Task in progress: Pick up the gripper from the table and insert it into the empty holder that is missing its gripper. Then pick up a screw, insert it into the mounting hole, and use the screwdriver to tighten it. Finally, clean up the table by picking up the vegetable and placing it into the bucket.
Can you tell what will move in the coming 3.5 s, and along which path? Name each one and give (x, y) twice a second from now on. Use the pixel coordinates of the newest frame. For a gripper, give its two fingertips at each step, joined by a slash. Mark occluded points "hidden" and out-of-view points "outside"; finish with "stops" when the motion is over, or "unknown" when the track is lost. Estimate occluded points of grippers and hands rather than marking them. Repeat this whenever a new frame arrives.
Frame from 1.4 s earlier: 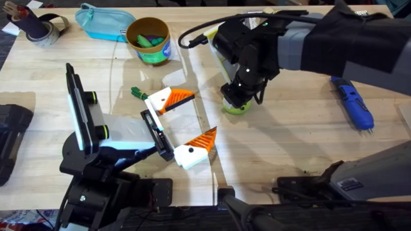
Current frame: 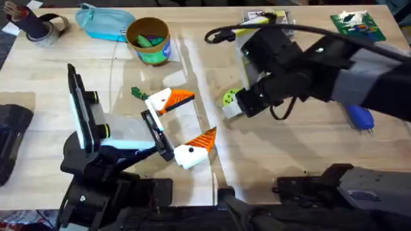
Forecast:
robot's right gripper: (231, 111)/(247, 102) (236, 112)/(244, 107) (239, 112)/(244, 110) (244, 108)/(244, 108) (224, 64)/(224, 64) (170, 84)/(170, 84) (165, 96)/(165, 96) (164, 98)/(164, 98)

